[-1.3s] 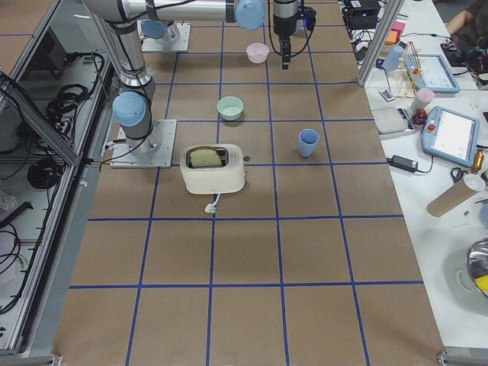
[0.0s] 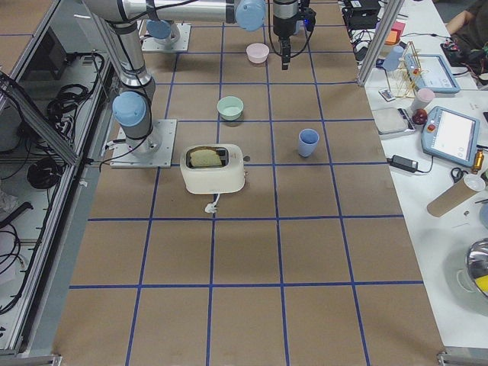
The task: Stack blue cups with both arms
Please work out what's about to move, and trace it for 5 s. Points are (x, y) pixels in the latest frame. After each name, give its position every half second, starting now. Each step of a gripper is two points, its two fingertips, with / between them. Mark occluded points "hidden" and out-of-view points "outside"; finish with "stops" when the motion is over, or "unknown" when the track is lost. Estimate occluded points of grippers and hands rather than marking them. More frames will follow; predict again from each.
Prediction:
blue cup: (308, 143) (308, 143) (308, 143) (308, 143) (308, 143) (308, 143) (308, 143) (306, 132) (301, 109) (295, 86) (276, 71)
blue cup: hidden hidden hidden hidden (289, 47) (257, 66) (250, 72) stops
left gripper: outside outside outside outside (291, 47)/(291, 44) (260, 66)/(260, 63) (254, 73)/(254, 69) (253, 75)/(253, 71) outside outside outside
right gripper: (285, 69)/(285, 65) (289, 81)/(289, 76) (298, 98)/(298, 92) (311, 119)/(310, 114) (323, 141)/(323, 135) (319, 151)/(318, 144) (314, 151)/(314, 145) (310, 139)/(310, 134) (305, 113)/(305, 108) (298, 88)/(298, 84) (277, 72)/(277, 69)

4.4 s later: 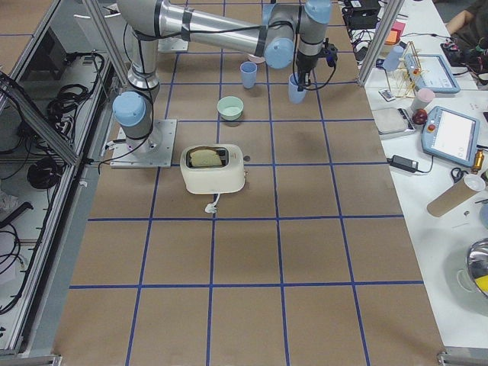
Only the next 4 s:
blue cup: (297, 88) (279, 73) (260, 58) (253, 55) (251, 57) (249, 60) (248, 64) stops
right gripper: (301, 90)/(301, 86) (280, 75)/(280, 71) (259, 59)/(259, 55) (252, 55)/(252, 52) (250, 57)/(250, 53) (249, 60)/(249, 56) (249, 63)/(249, 58) (258, 66)/(258, 61) (276, 70)/(276, 66)

